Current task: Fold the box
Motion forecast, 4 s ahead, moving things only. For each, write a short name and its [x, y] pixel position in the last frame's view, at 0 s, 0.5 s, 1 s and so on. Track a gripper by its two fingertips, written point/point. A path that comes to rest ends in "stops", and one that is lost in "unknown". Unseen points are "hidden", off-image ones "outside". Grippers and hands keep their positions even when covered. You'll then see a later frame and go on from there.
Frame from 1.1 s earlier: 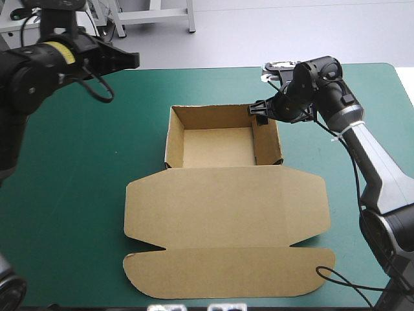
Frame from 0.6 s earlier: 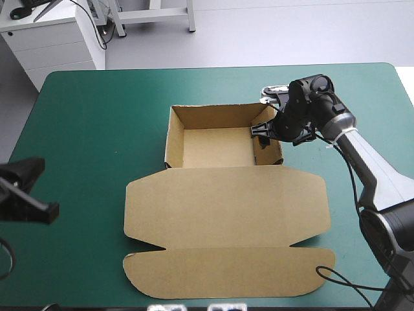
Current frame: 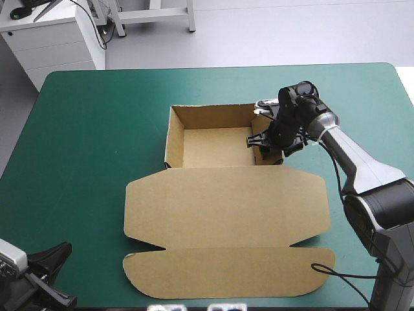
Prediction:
open brown cardboard box: [227, 202] [274, 147] [330, 150] [349, 163] [352, 162] stops
left gripper: [76, 301]/[69, 245] [75, 299]/[68, 243] [73, 297]/[64, 243] [71, 294]/[60, 241] [71, 294]/[59, 241] [71, 294]/[59, 242] [73, 298]/[64, 244] [75, 299]/[67, 244] [76, 299]/[68, 242]
right gripper: [263, 156]/[287, 154] [320, 107]/[332, 106] [385, 116]/[393, 117] [406, 136]/[413, 138] [399, 131]/[413, 136] [398, 100]/[413, 107] [368, 154]/[384, 129] [341, 225]/[361, 181] [326, 277]/[349, 229]

